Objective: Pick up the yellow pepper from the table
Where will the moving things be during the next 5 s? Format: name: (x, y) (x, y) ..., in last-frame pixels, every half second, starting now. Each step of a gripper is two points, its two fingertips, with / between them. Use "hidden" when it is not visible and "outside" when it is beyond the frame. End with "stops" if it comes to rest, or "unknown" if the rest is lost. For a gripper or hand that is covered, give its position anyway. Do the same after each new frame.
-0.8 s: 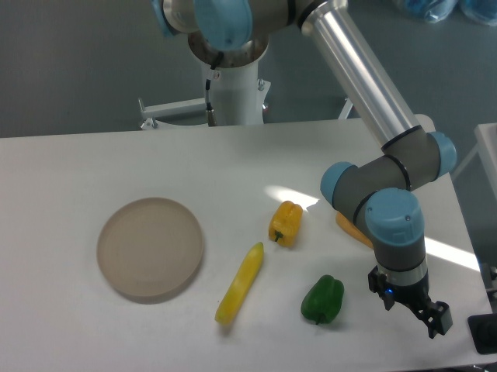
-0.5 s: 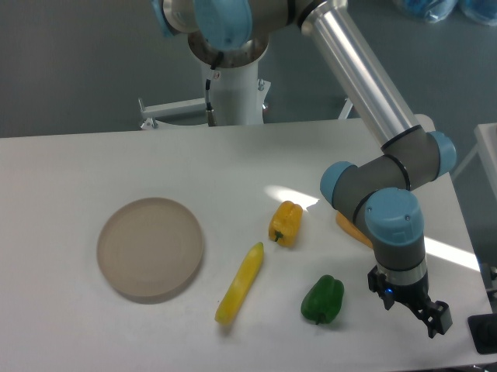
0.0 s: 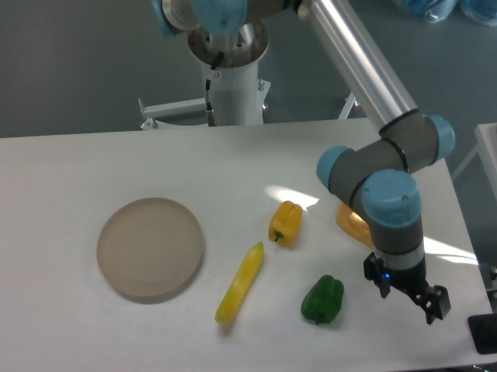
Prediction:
yellow bell pepper: (286, 223) (286, 223) (286, 223) (286, 223) (286, 223) (286, 223) (286, 223) (285, 223) (285, 224) (296, 227) (326, 231)
gripper: (435, 327)/(390, 301) (422, 265)/(377, 243) (384, 218)/(341, 201) (351, 226)/(310, 212) (323, 224)/(285, 208) (308, 225)/(272, 208) (305, 225)/(270, 208) (304, 225)/(268, 209) (294, 224)/(278, 217) (304, 227)/(288, 220) (333, 246)/(316, 239)

